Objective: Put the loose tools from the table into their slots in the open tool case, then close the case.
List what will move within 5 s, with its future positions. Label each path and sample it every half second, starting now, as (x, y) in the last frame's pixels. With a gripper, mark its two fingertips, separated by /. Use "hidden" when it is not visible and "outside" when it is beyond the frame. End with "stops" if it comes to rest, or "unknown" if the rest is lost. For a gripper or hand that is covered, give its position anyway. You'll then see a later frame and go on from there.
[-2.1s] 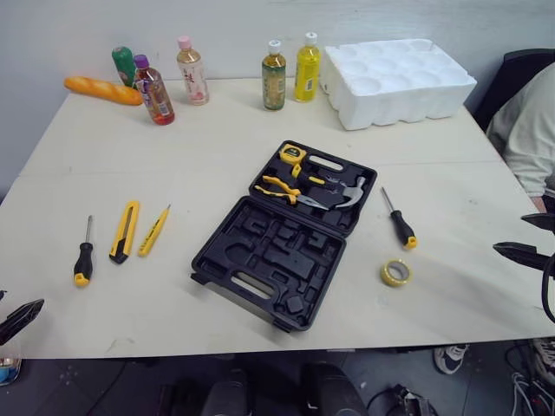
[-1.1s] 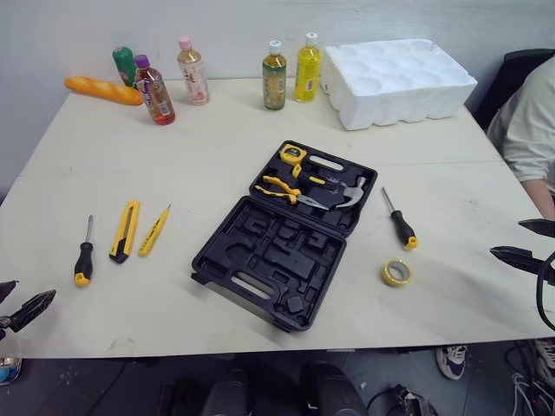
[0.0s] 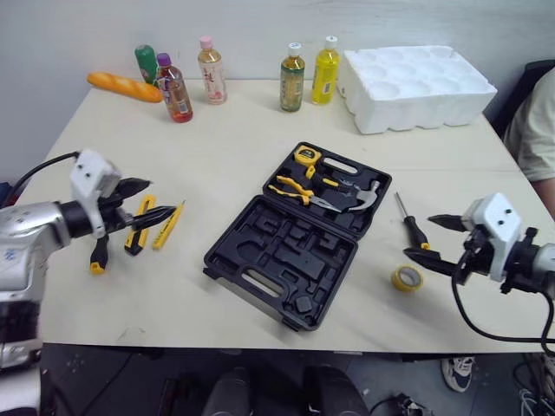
black tool case: (298, 235) (302, 234) (306, 232) (306, 237) (298, 247) (293, 251) (292, 252) (292, 251) (300, 249) stops
black and yellow screwdriver: (101, 245) (104, 243) (107, 240) (105, 240) (97, 245) (92, 248) stops
black and yellow screwdriver: (415, 227) (418, 226) (421, 226) (420, 224) (411, 222) (406, 220) stops
left gripper: (152, 182)/(177, 208) (203, 185)/(218, 201) (255, 188)/(259, 194) (264, 196)/(265, 200) (247, 216)/(247, 221) (235, 227)/(235, 232) (233, 228)/(233, 232) (233, 227)/(233, 231) (238, 229)/(238, 233) (221, 229)/(223, 234) (97, 259)/(118, 267)
right gripper: (427, 218)/(402, 251) (400, 229)/(385, 249) (373, 239)/(368, 246) (369, 240)/(367, 245) (358, 237)/(357, 242) (350, 234)/(348, 239) (347, 232)/(347, 236) (346, 230)/(345, 234) (345, 222)/(345, 226) (370, 216)/(369, 221) (473, 216)/(455, 234)

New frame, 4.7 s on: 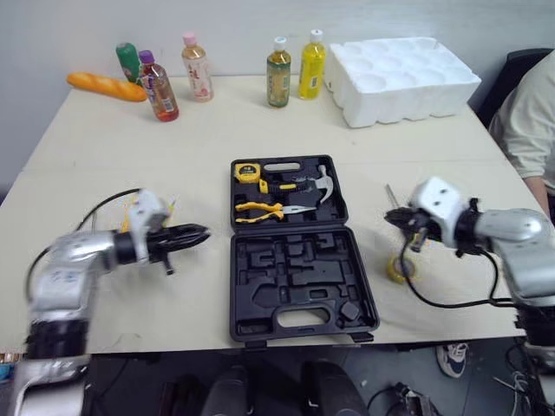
black tool case: (297, 250) (300, 251) (300, 251) (297, 251) (301, 251) (301, 251) (301, 252) (304, 253) (308, 253) stops
black and yellow screwdriver: (89, 249) (96, 250) (95, 252) (94, 251) (95, 250) (91, 247) (151, 220) (241, 223) (281, 239) (288, 241) (286, 239)
black and yellow screwdriver: (403, 219) (408, 223) (408, 223) (406, 223) (408, 223) (408, 223) (409, 223) (413, 224) (419, 225) stops
yellow voltage tester pen: (159, 228) (164, 229) (163, 230) (161, 230) (163, 229) (163, 229) (162, 229) (165, 228) (171, 225) stops
yellow utility knife: (129, 225) (135, 227) (134, 229) (133, 228) (134, 227) (134, 227) (133, 228) (137, 226) (143, 222) stops
left gripper: (208, 228)/(211, 234) (23, 279)/(56, 289) (2, 279)/(38, 288) (57, 256)/(94, 249) (78, 263)/(113, 258) (85, 259)/(103, 260) (147, 227)/(154, 235) (242, 223)/(243, 231) (287, 237)/(285, 243) (294, 239)/(292, 244) (293, 236)/(292, 241)
right gripper: (386, 213)/(384, 218) (532, 218)/(503, 244) (534, 213)/(504, 237) (408, 194)/(397, 235) (293, 188)/(293, 244) (289, 182)/(289, 235) (317, 187)/(313, 236) (353, 211)/(339, 253) (366, 226)/(346, 265) (368, 229)/(348, 267) (369, 230)/(348, 268)

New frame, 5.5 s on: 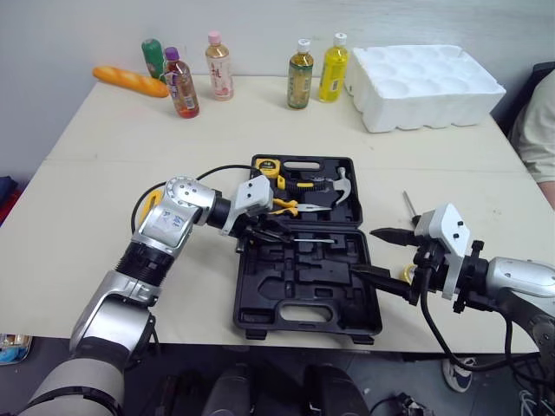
black and yellow screwdriver: (421, 226) (422, 227) (422, 228) (418, 230) (415, 232) (415, 228) (419, 230) (415, 228) (414, 227) (414, 227) (380, 222)
left gripper: (292, 233)/(292, 238) (294, 235)/(294, 240) (295, 237)/(294, 242) (294, 241)/(293, 245) (271, 242)/(274, 247) (162, 234)/(182, 248) (41, 256)/(75, 261) (54, 250)/(88, 257) (208, 199)/(220, 237) (280, 197)/(281, 244) (266, 211)/(267, 257)
right gripper: (369, 232)/(349, 270) (372, 230)/(351, 267) (374, 229)/(352, 265) (376, 232)/(354, 265) (391, 234)/(367, 266) (468, 236)/(440, 263) (543, 238)/(508, 259) (547, 244)/(512, 264) (439, 224)/(404, 241) (424, 229)/(396, 239) (388, 227)/(373, 236)

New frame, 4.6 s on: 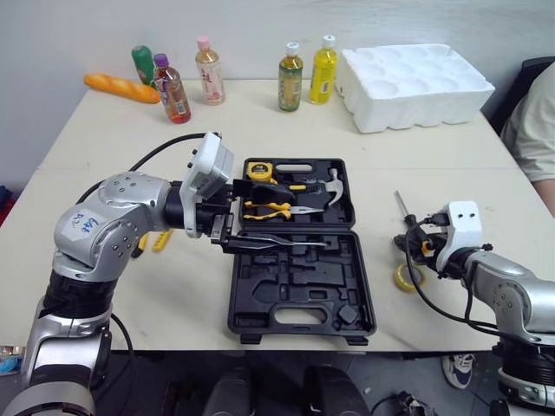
black and yellow screwdriver: (414, 227) (372, 221) (334, 225) (314, 256) (320, 256) (319, 256) (317, 256) (316, 256) stops
left gripper: (295, 197)/(293, 245) (258, 215)/(260, 260) (227, 233)/(232, 274) (220, 243)/(225, 286) (233, 239)/(236, 281) (241, 236)/(244, 278) (249, 233)/(252, 275) (256, 231)/(258, 273) (257, 230)/(259, 272) stops
right gripper: (421, 231)/(395, 238) (380, 226)/(367, 235) (338, 228)/(338, 238) (309, 254)/(310, 261) (314, 252)/(314, 259) (312, 251)/(312, 257) (311, 250)/(311, 256) (309, 249)/(309, 255) (307, 251)/(307, 257) stops

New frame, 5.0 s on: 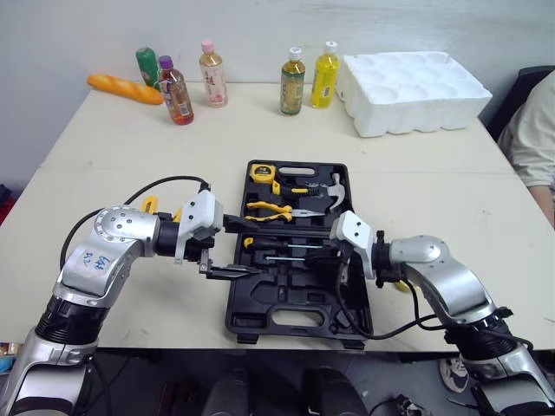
yellow voltage tester pen: (172, 228) (167, 229) (170, 228) (167, 229) (166, 229) (168, 229) (172, 226) (227, 211) (271, 270) stops
left gripper: (260, 229)/(262, 271) (166, 221)/(188, 239) (29, 273)/(66, 272) (67, 239)/(103, 242) (102, 221)/(137, 225) (133, 224)/(165, 230) (170, 228)/(184, 231) (217, 211)/(222, 221) (263, 263)/(261, 276) (273, 259)/(268, 279) (283, 255)/(276, 281)
right gripper: (305, 255)/(305, 260) (412, 228)/(396, 252) (530, 229)/(497, 248) (459, 211)/(433, 236) (393, 202)/(376, 234) (336, 203)/(326, 246) (290, 205)/(287, 254) (319, 221)/(313, 270) (341, 252)/(332, 299) stops

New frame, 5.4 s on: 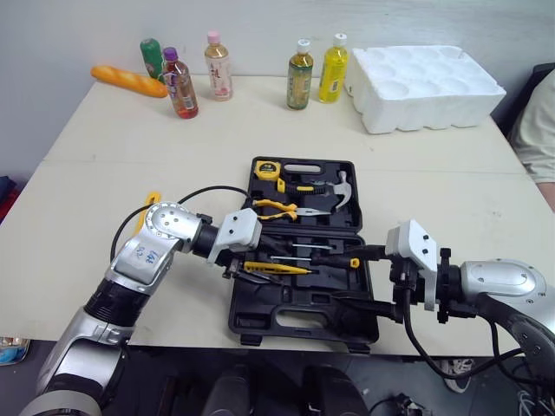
yellow utility knife: (147, 221) (148, 221) (149, 220) (146, 222) (141, 224) (139, 225) (139, 224) (151, 227) (199, 248) (248, 270) (286, 287)
left gripper: (291, 252)/(282, 283) (288, 257)/(281, 275) (284, 261)/(281, 268) (199, 258)/(210, 265) (93, 254)/(122, 263) (62, 245)/(98, 255) (89, 236)/(124, 243) (125, 233)/(157, 236) (180, 248)/(199, 258) (234, 263)/(241, 279) (277, 275)/(274, 296)
right gripper: (342, 253)/(330, 297) (341, 254)/(330, 298) (340, 255)/(329, 299) (411, 251)/(393, 287) (500, 246)/(473, 273) (523, 238)/(494, 264) (424, 224)/(404, 263) (307, 214)/(300, 268) (329, 235)/(321, 286) (352, 257)/(343, 304) (369, 274)/(360, 319)

